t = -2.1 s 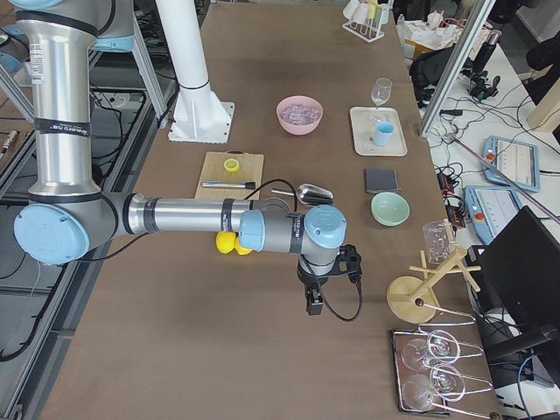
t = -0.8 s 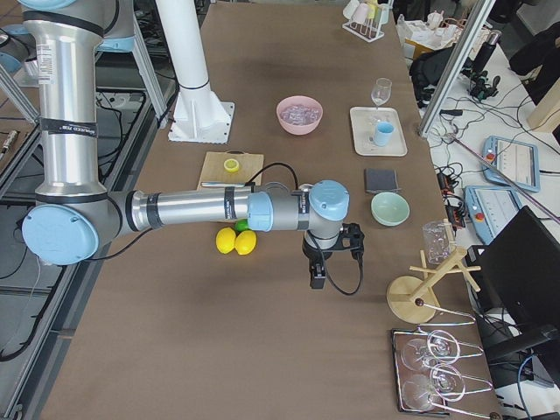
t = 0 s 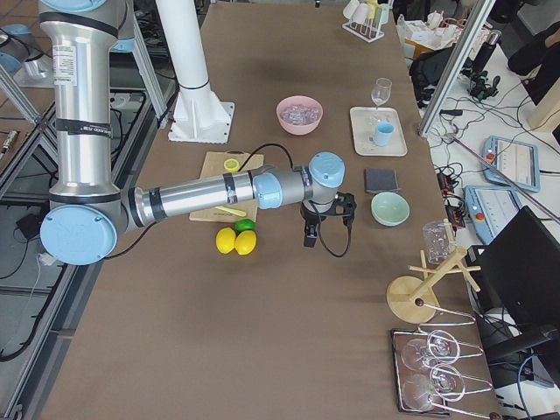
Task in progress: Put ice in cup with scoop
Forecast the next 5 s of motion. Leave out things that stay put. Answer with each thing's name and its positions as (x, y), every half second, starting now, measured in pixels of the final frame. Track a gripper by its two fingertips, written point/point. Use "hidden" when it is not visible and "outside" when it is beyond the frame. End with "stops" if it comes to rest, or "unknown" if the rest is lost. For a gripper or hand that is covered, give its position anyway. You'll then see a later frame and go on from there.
metal ice scoop: hidden (308, 195) (308, 195) (308, 195) (308, 195) (308, 195) (316, 185) (324, 174) (328, 162) (321, 144) (316, 125)
robot's left gripper: (316, 2)/(317, 8) (319, 11)/(318, 17) (321, 26)/(316, 31) (321, 49)/(310, 54) (308, 71)/(293, 73) (312, 83)/(296, 85) (316, 92)/(299, 95) (316, 97)/(298, 99) (309, 103)/(291, 104) (305, 107)/(287, 107) (306, 108)/(288, 108)
robot's right gripper: (309, 217)/(307, 243) (307, 199)/(302, 221) (297, 185)/(293, 204) (287, 183)/(284, 202) (283, 186)/(281, 203) (284, 192)/(283, 201) (282, 188)/(281, 192) (298, 181)/(299, 186) (310, 179)/(314, 182) (315, 163)/(321, 164) (315, 145)/(321, 146)

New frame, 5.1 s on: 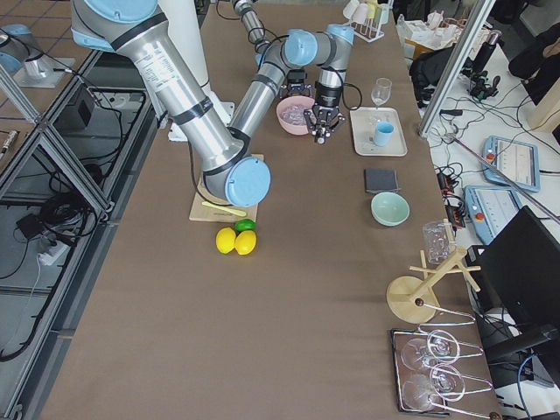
metal ice scoop: (316, 123) (313, 106) (307, 107) (301, 109) (298, 111) stops
robot's right gripper: (316, 143)/(322, 144) (316, 117)/(322, 118) (305, 110)/(311, 111) (297, 113)/(302, 114) (295, 121)/(300, 122) (296, 124)/(301, 125) (296, 125)/(301, 126) stops

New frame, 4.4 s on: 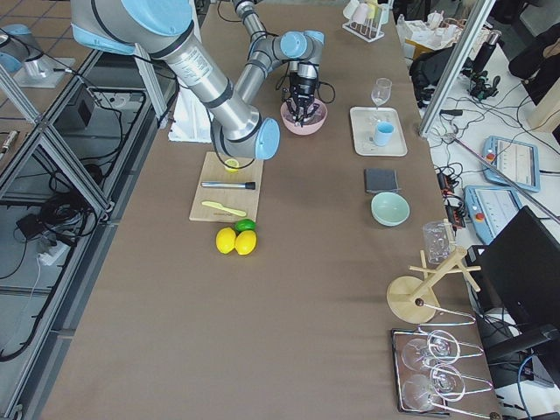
metal ice scoop: (301, 115) (301, 115) (301, 115) (301, 114) (300, 114) (300, 114) (305, 116) (309, 119) (326, 125) (353, 133) (376, 139)
robot's left gripper: (309, 110)/(291, 111) (309, 110)/(291, 111) (310, 110)/(292, 111) (314, 109)/(295, 111) (315, 111)/(297, 112) (314, 111)/(296, 112) (314, 111)/(296, 112) (318, 106)/(300, 108) (325, 82)/(308, 84) (337, 50)/(323, 55) (338, 16)/(330, 22)
robot's right gripper: (296, 126)/(301, 127) (296, 128)/(300, 129) (296, 129)/(300, 130) (295, 132)/(299, 133) (295, 133)/(300, 133) (294, 128)/(298, 129) (294, 130)/(299, 131) (301, 134)/(306, 135) (319, 138)/(324, 140) (341, 156)/(345, 160) (353, 147)/(357, 151)

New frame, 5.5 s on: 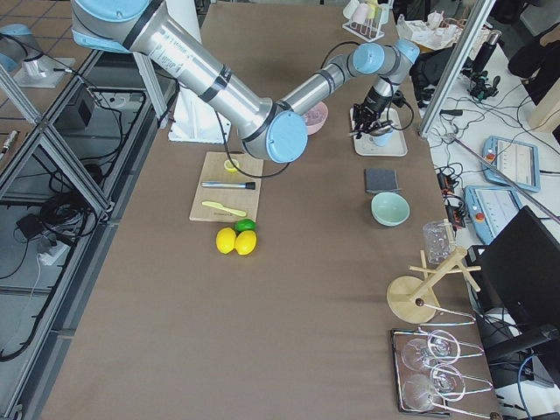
metal ice scoop: (374, 129) (372, 126) (370, 124) (367, 123) (364, 123) (366, 121) (369, 119) (367, 123) (356, 137) (346, 150) (335, 165)
robot's right gripper: (353, 135)/(356, 138) (350, 130)/(353, 134) (349, 125)/(352, 128) (347, 123)/(350, 126) (346, 122)/(349, 125) (347, 118)/(350, 121) (350, 119)/(354, 122) (353, 118)/(357, 121) (351, 130)/(354, 133) (326, 149)/(328, 153) (304, 175)/(305, 179)

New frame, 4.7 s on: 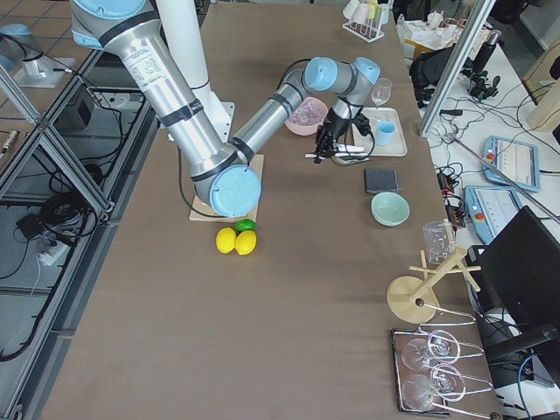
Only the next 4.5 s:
metal ice scoop: (342, 155) (332, 170) (321, 185) (313, 196) (311, 197) stops
robot's right gripper: (314, 158)/(316, 162) (300, 182)/(301, 187) (291, 192)/(291, 196) (285, 196)/(285, 200) (283, 195)/(282, 199) (283, 192)/(282, 202) (300, 183)/(298, 201) (333, 192)/(332, 214) (335, 245)/(339, 276) (328, 279)/(331, 311)

